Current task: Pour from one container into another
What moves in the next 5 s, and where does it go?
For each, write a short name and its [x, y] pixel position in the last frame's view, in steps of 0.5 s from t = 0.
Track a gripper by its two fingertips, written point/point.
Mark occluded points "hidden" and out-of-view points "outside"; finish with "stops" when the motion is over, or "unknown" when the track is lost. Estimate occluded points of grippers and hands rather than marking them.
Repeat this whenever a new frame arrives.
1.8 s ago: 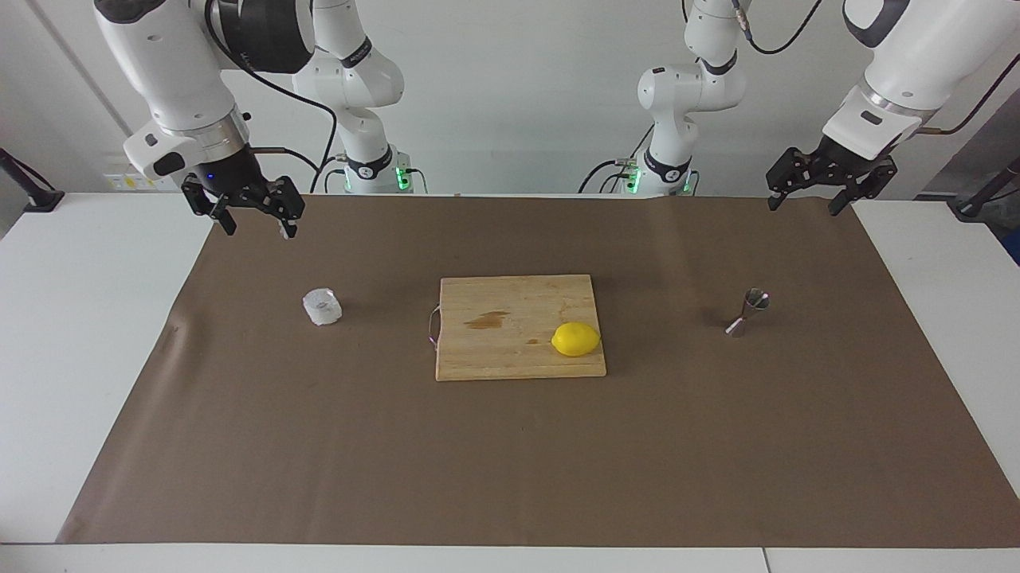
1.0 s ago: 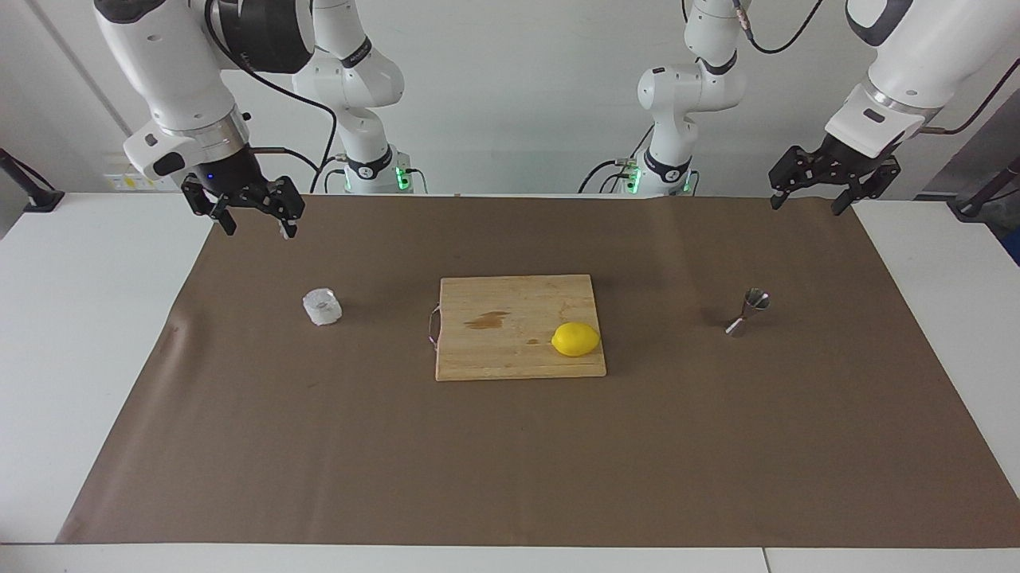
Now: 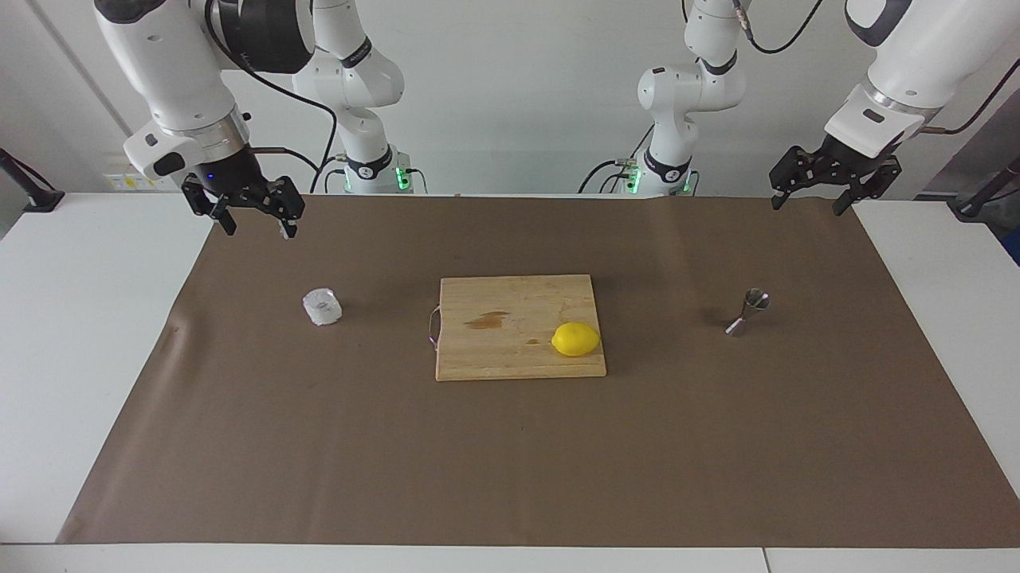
robot's left gripper: [780, 204]/[837, 209] [782, 207]/[837, 209] [780, 245]/[808, 236] [767, 283]/[775, 254] [772, 300]/[767, 261] [772, 317]/[762, 276] [769, 321]/[756, 282] [760, 320]/[747, 283] stops

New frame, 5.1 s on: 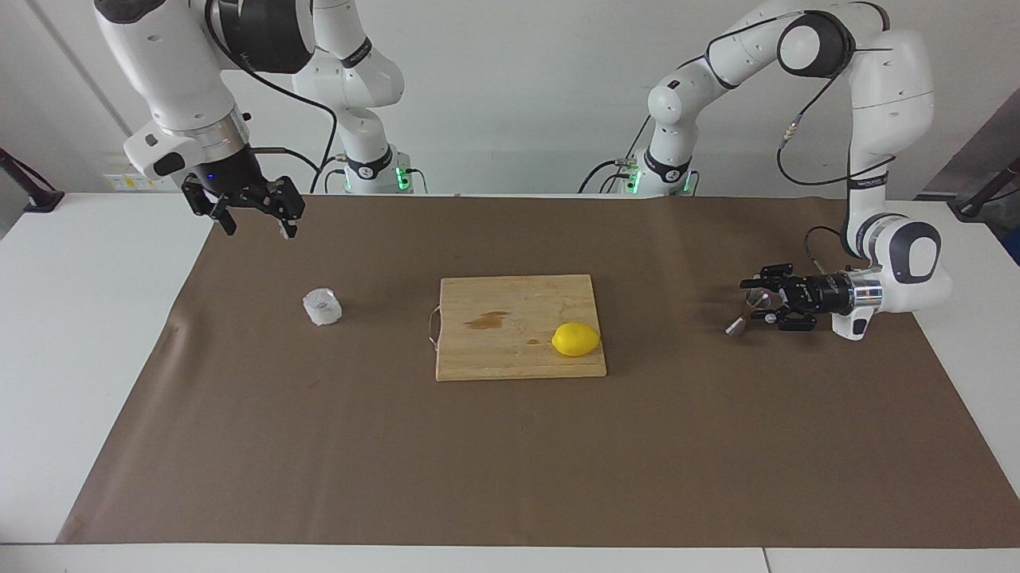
metal jigger: [746, 312] [746, 313] [743, 312] [727, 311] [654, 319] [595, 328] [542, 313] [509, 295] stops
robot's left gripper: [754, 315]/[744, 287] [754, 314]/[744, 288] [750, 311]/[744, 292] [738, 309]/[732, 288] [662, 317]/[656, 294] [597, 331]/[590, 307] [541, 320]/[534, 296] [504, 295]/[497, 273] stops

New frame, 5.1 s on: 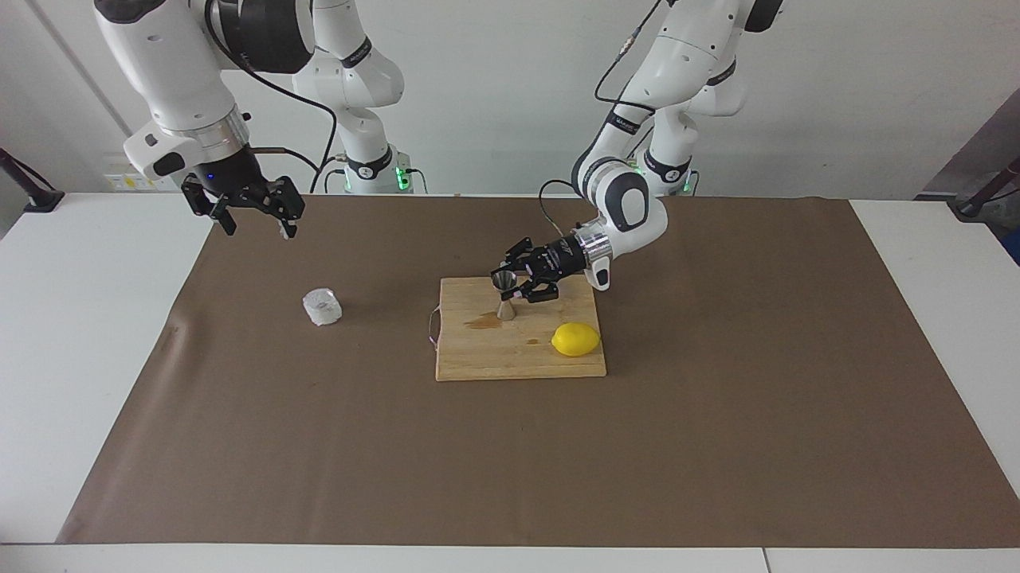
small translucent cup: [322, 306] [322, 306] [322, 306] [322, 306] [322, 306] [322, 306] [322, 306] [322, 306] [324, 312] [345, 315] [399, 310]
robot's left gripper: [502, 298]/[493, 279] [502, 299]/[493, 280] [512, 304]/[494, 271] [509, 294]/[491, 259] [551, 296]/[532, 258] [589, 305]/[579, 273] [610, 302]/[622, 281] [645, 288]/[681, 276] [721, 264]/[766, 256] [749, 247]/[795, 240] [751, 219]/[798, 212]
robot's right gripper: [234, 231]/[291, 233] [234, 231]/[291, 233] [240, 231]/[298, 228] [256, 253]/[305, 227] [290, 273]/[313, 237] [309, 296]/[319, 261] [309, 317]/[316, 283] [313, 330]/[321, 297] [320, 327]/[326, 307] [334, 330]/[341, 311] [393, 325]/[400, 306]

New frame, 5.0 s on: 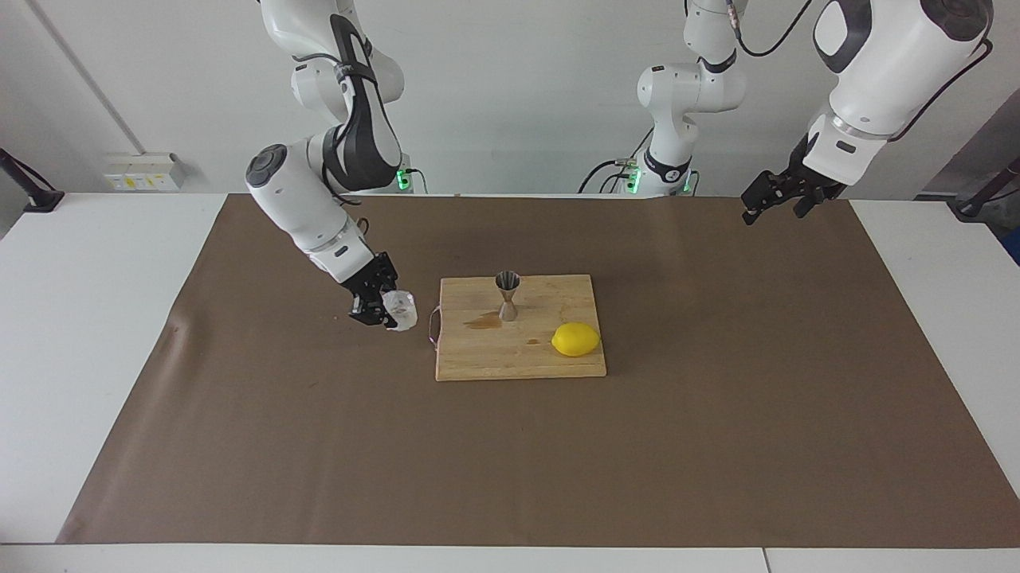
small translucent cup: [398, 310] [436, 290] [464, 278] [477, 273] [479, 279] stops
robot's left gripper: [751, 219]/[798, 213] [757, 211]/[805, 204] [756, 210]/[804, 204] [756, 210]/[804, 204] [762, 213]/[809, 207] [768, 214]/[815, 207] [773, 212]/[819, 203] [779, 216]/[825, 208] [777, 213]/[823, 205] stops
robot's right gripper: [392, 326]/[399, 306] [427, 305]/[433, 285] [457, 292]/[460, 274] [472, 285]/[472, 268] [472, 293]/[473, 277] [479, 292]/[476, 278] [476, 293]/[472, 280] [479, 290]/[473, 277] [480, 290]/[473, 277] stops

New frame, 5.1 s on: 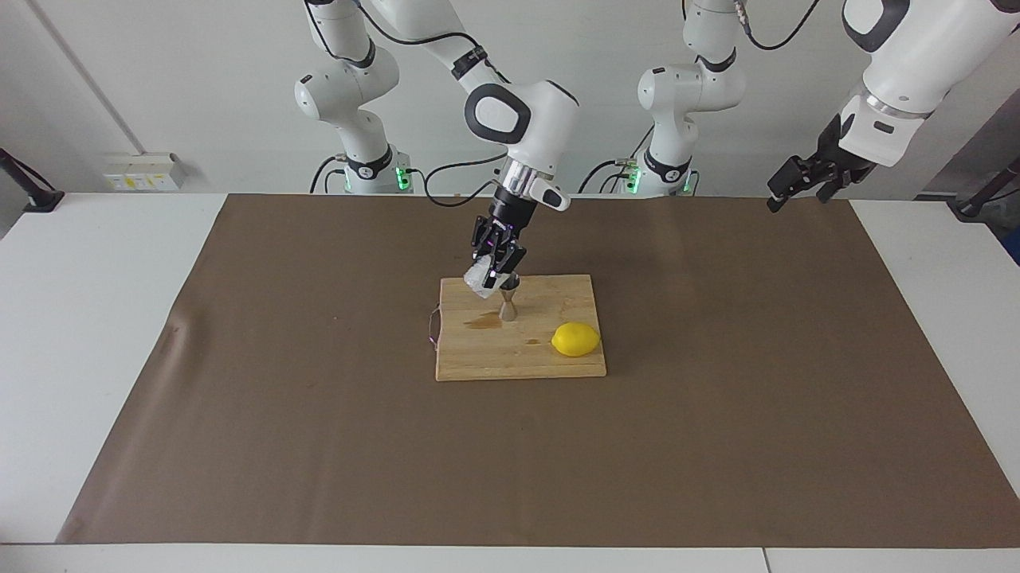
small translucent cup: [484, 277] [488, 277] [491, 275] [488, 277] [486, 274] [489, 270] [478, 270] [447, 277] [401, 280] [342, 277] [311, 279]
robot's right gripper: [487, 287]/[476, 275] [491, 286]/[478, 275] [495, 285]/[481, 274] [492, 286]/[478, 275] [488, 283]/[477, 272] [490, 279]/[483, 267] [475, 280]/[474, 264] [442, 291]/[442, 272] [399, 295]/[398, 276] [343, 291]/[341, 273] [310, 293]/[310, 275]

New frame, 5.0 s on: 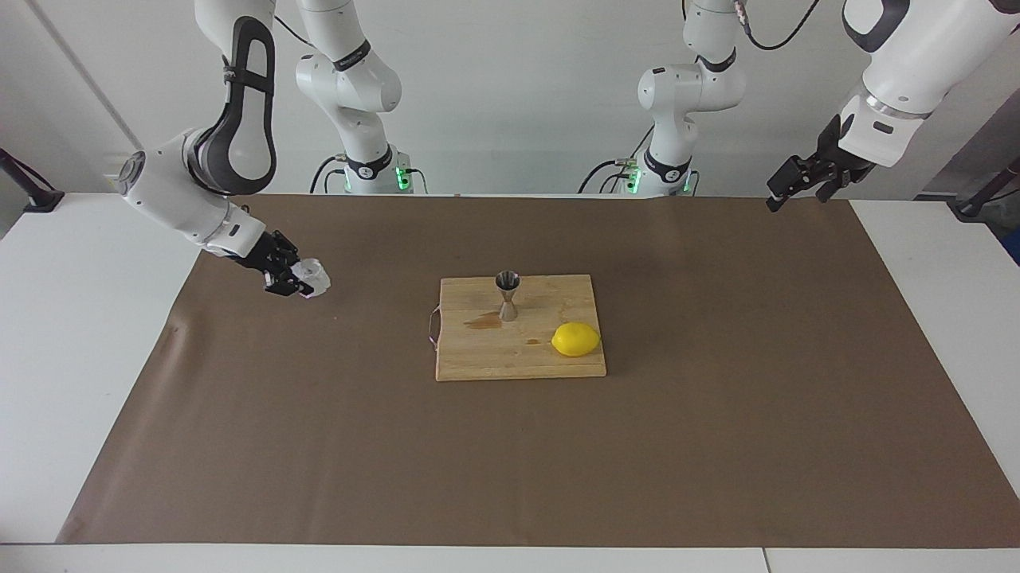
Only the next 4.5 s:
small translucent cup: [311, 279] [316, 306] [331, 318] stops
robot's right gripper: [311, 292]/[310, 275] [317, 321]/[317, 304] [330, 334]/[331, 308] [312, 320]/[321, 287] [281, 312]/[306, 275] [266, 307]/[313, 276] [259, 297]/[313, 283] [269, 252]/[322, 256] [260, 218]/[314, 223] [251, 221]/[305, 228]

